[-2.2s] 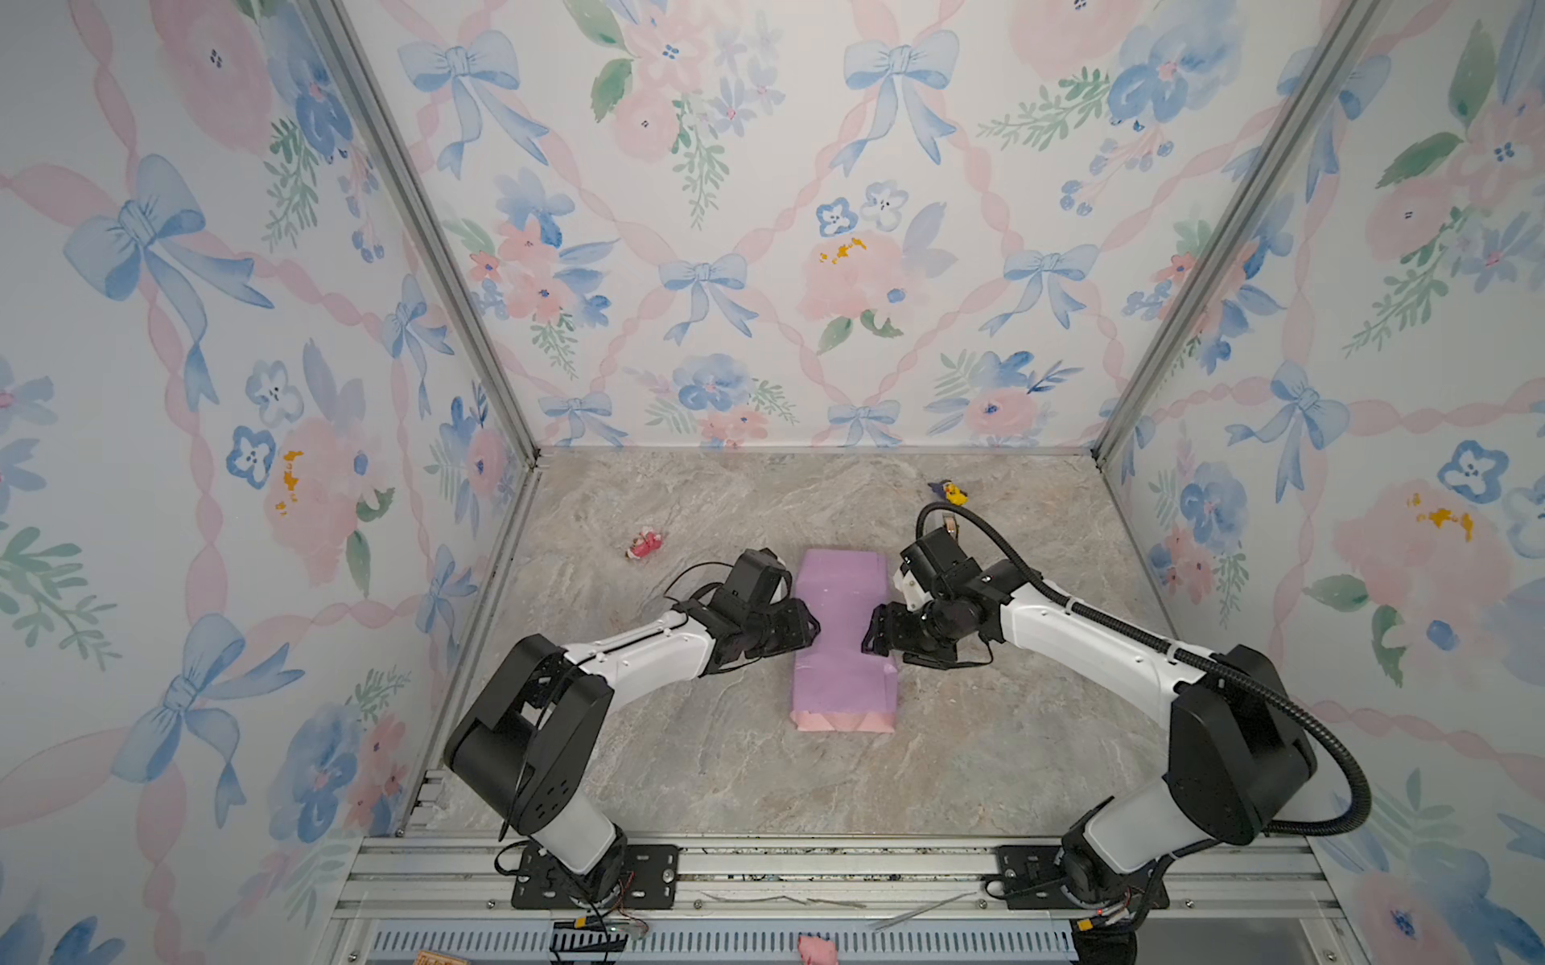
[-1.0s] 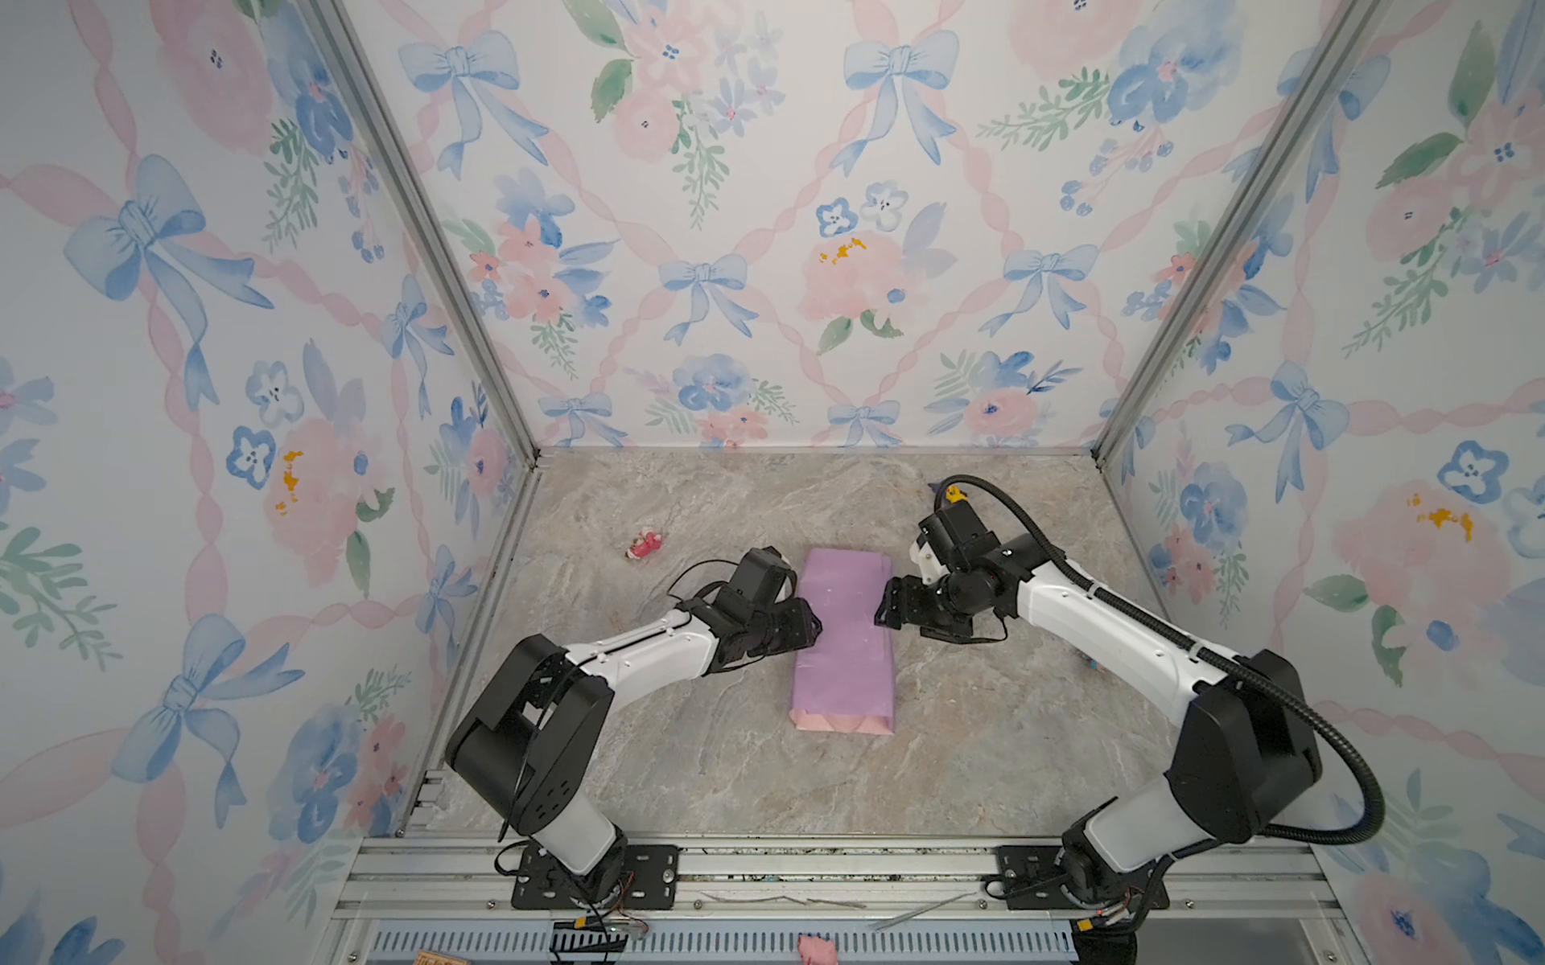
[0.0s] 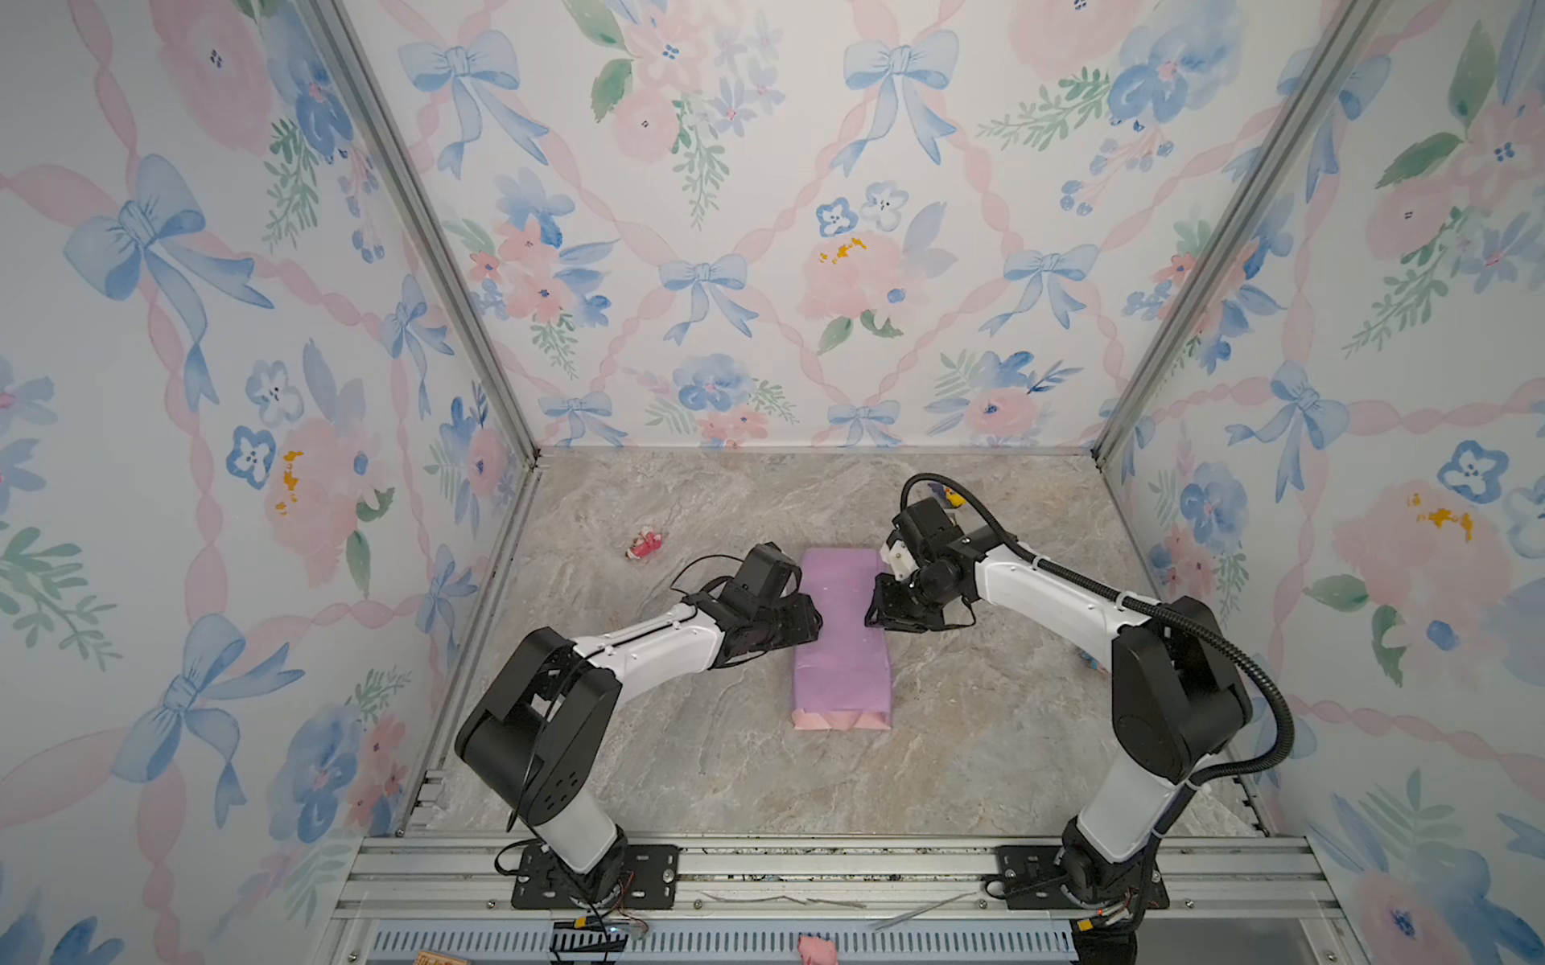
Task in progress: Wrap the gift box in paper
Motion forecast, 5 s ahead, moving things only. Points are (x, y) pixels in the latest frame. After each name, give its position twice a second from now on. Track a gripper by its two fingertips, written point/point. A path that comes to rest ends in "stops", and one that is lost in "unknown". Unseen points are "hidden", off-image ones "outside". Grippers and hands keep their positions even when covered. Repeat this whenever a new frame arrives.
robot's left gripper: (796, 627)/(821, 621) (799, 627)/(823, 622) (801, 590)/(828, 588) (848, 597)/(854, 597) (858, 609)/(861, 609) stops
robot's right gripper: (865, 622)/(881, 625) (867, 620)/(889, 624) (873, 619)/(881, 621) (873, 619)/(880, 620) (873, 619)/(881, 621) (938, 551)/(961, 558) (964, 526)/(980, 531) (952, 537)/(964, 542) (949, 547)/(959, 552) stops

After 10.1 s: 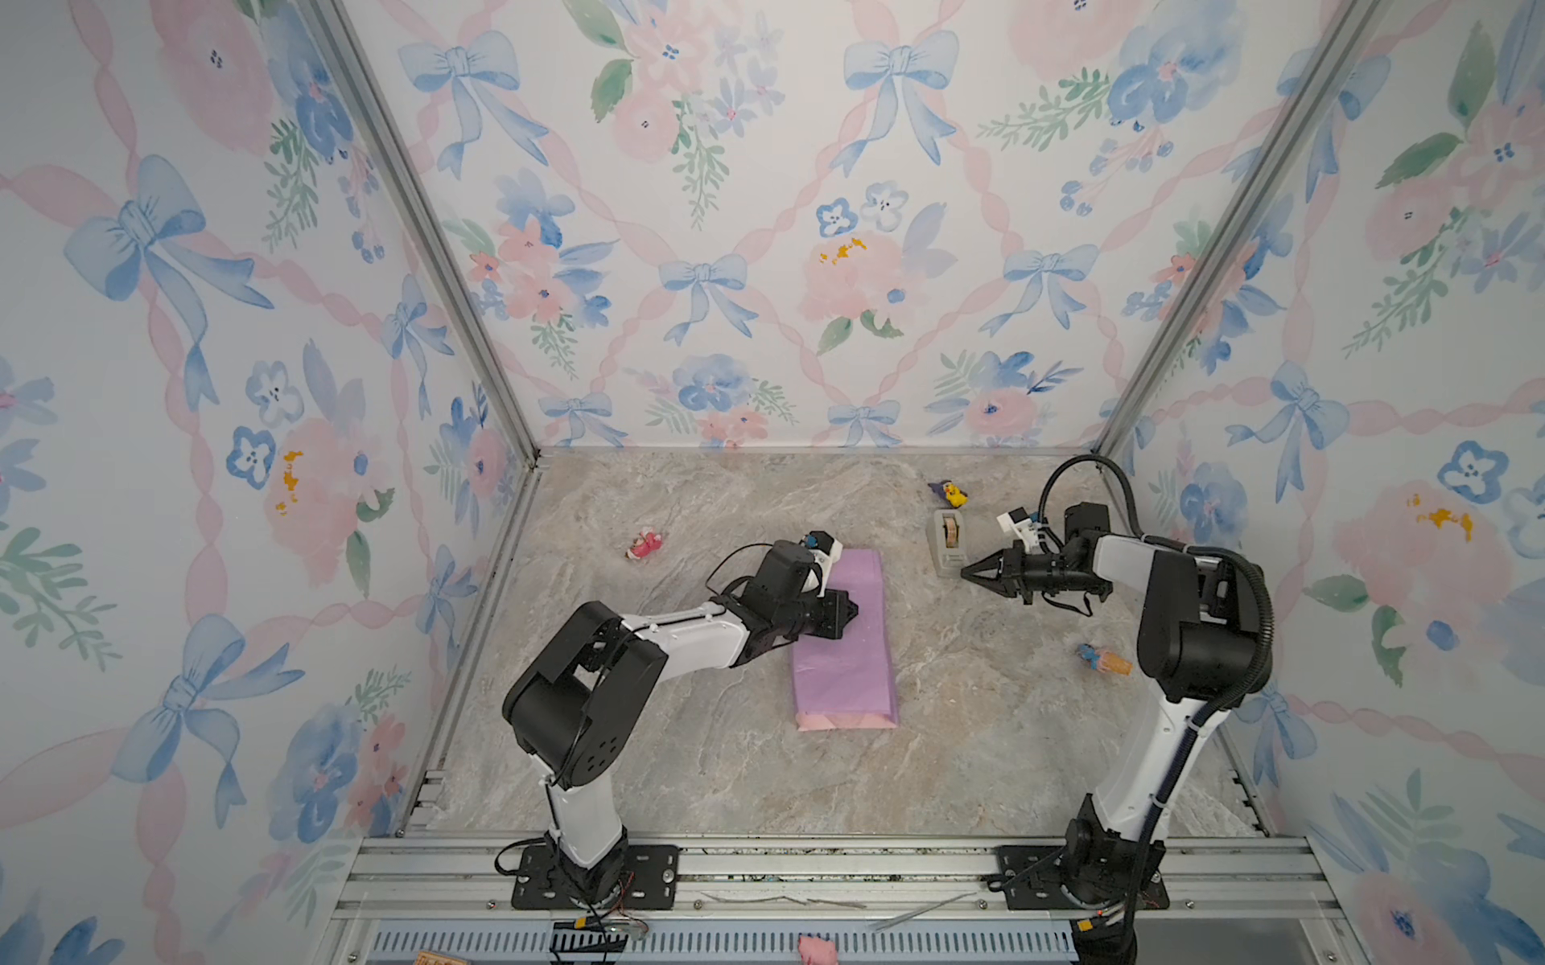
piece of clear tape: (958, 567) (956, 576) (954, 581) (954, 582) (954, 584) (958, 585) (960, 587) (958, 589) (958, 589) (960, 591) (969, 606)
robot's right gripper: (962, 573)/(962, 573) (957, 581)/(957, 582) (954, 589)/(954, 590) (956, 588)/(956, 588) (956, 593)/(956, 593) (965, 592)/(965, 592) (967, 593)/(967, 594) (965, 595)/(965, 596) (964, 598)/(964, 598) (964, 597)/(965, 597) (977, 609)/(977, 609)

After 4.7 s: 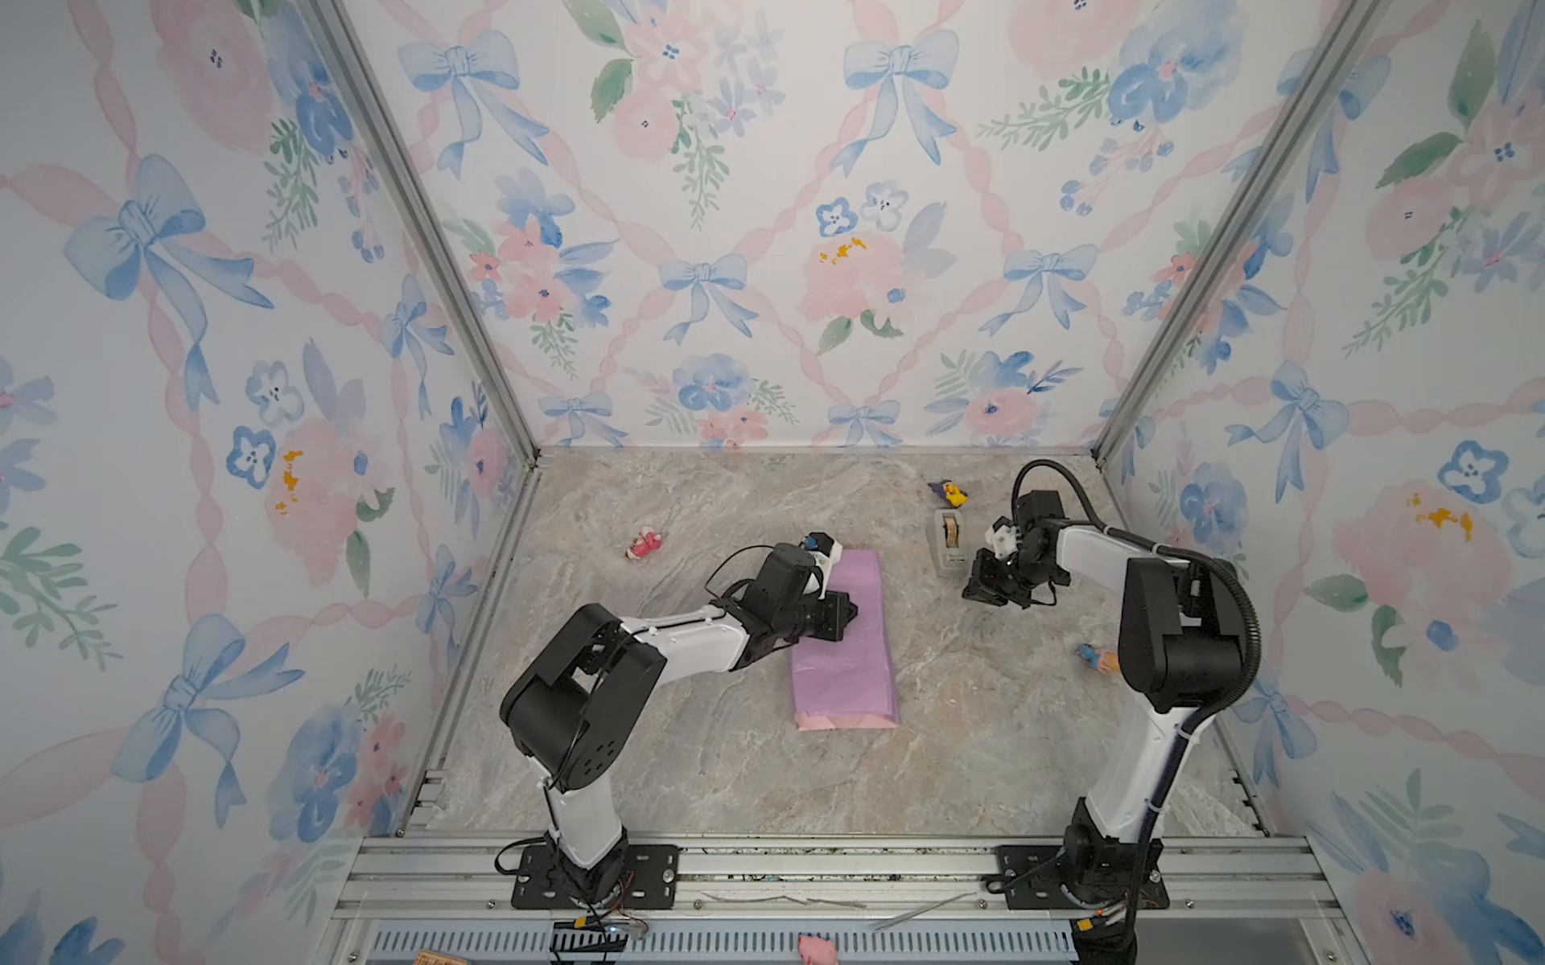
piece of clear tape: (961, 591) (974, 616) (930, 590) (889, 601) (877, 611) stops
robot's right gripper: (967, 597)/(967, 597) (979, 616)/(979, 616) (943, 581)/(943, 581) (895, 609)/(895, 609) (886, 617)/(886, 617) stops

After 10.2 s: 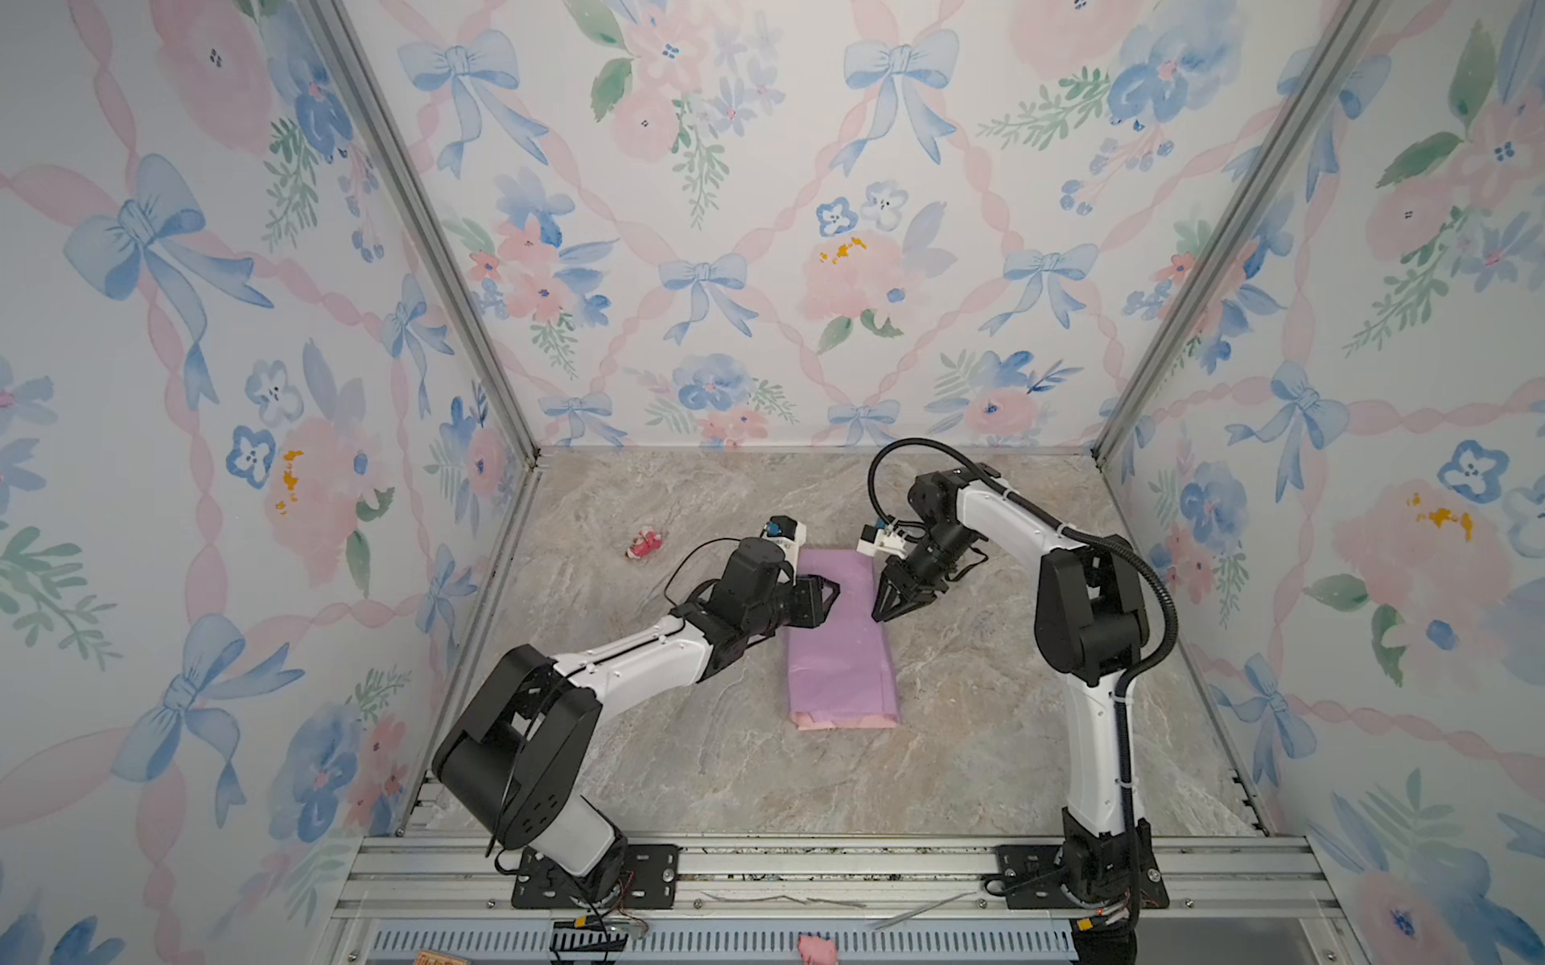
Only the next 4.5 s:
robot's left gripper: (818, 588)/(839, 590) (793, 618)/(815, 616) (794, 623)/(817, 620) (772, 624)/(800, 619) (792, 639)/(816, 634) (797, 641)/(822, 637) (812, 589)/(827, 588) (856, 593)/(860, 594) (852, 602)/(857, 603) (861, 609)/(864, 609)

